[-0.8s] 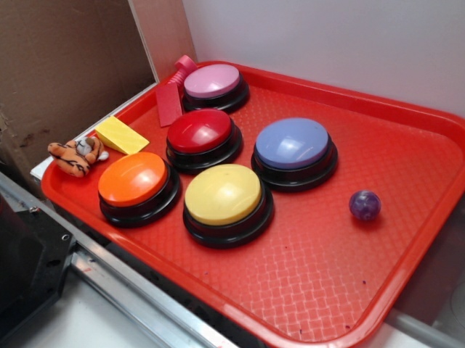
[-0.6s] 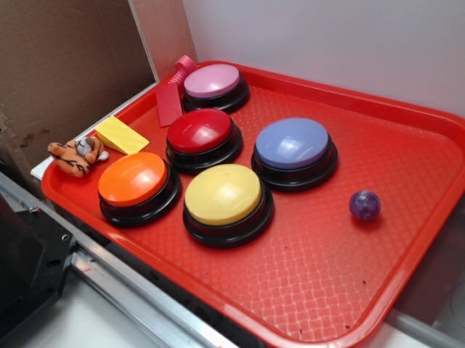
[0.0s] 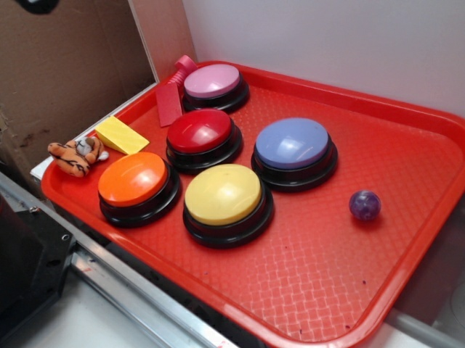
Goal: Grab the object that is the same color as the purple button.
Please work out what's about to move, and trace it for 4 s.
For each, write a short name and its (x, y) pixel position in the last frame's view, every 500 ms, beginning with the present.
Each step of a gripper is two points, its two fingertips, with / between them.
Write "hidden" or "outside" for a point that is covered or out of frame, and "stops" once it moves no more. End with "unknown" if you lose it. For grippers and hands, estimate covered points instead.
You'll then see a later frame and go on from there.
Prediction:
purple marble: (365, 205) (365, 205) (365, 205) (365, 205) (365, 205) (365, 205) (366, 206) (340, 167) (272, 89)
robot's right gripper: outside/(47, 2) outside/(154, 34) (294, 47)/(261, 97) (358, 129)/(311, 167) (370, 158)/(326, 194) (389, 186)/(343, 221) (399, 199)/(361, 228) (373, 194)/(348, 218) (286, 83)/(283, 110)

